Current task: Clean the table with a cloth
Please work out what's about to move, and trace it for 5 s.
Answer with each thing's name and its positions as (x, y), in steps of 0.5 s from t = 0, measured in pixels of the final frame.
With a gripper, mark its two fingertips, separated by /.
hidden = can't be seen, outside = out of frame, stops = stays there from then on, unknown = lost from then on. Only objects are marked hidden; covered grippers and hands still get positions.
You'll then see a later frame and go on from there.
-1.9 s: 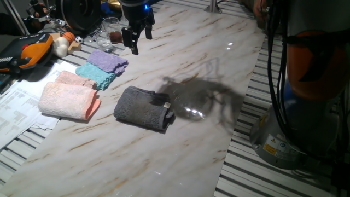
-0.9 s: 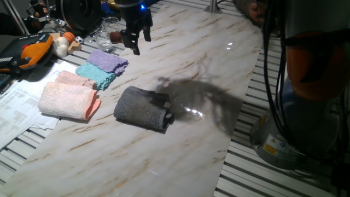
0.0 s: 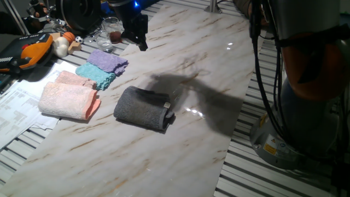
black two-finger gripper: (143, 51)/(146, 48) (144, 50)/(146, 48) (144, 50)/(146, 48) (144, 50)/(146, 48) (144, 50)/(146, 48) (138, 63)/(145, 59) (132, 87)/(143, 79) (134, 96)/(141, 91) (133, 101)/(139, 96) (130, 107)/(141, 100) (125, 114)/(145, 103)

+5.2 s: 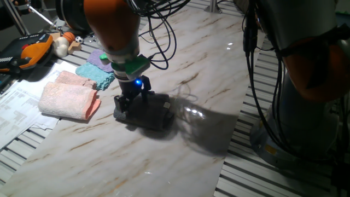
dark gray folded cloth: (144, 108) (143, 108) (142, 105) (144, 97) (148, 88) (153, 81) (159, 76) (168, 73) (169, 80) (166, 89) (159, 99)
black two-finger gripper: (124, 117)/(147, 104) (130, 116)/(142, 108) (131, 112)/(138, 106) (133, 103)/(138, 99) (138, 94)/(143, 89) (145, 86)/(148, 82) (153, 81)/(156, 76) (162, 78)/(165, 74) (161, 86)/(164, 81) (156, 96)/(160, 91) (147, 106)/(152, 101)

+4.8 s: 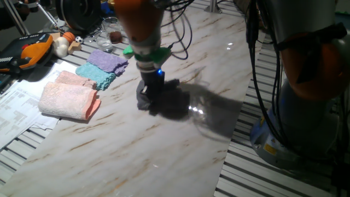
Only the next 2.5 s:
dark gray folded cloth: (162, 96) (155, 103) (153, 107) (151, 108) (149, 109) (148, 110)
black two-finger gripper: (151, 103)/(156, 99) (141, 109)/(145, 105) (139, 111)/(145, 106) (142, 99)/(147, 94) (145, 87)/(150, 82) (147, 79)/(151, 75)

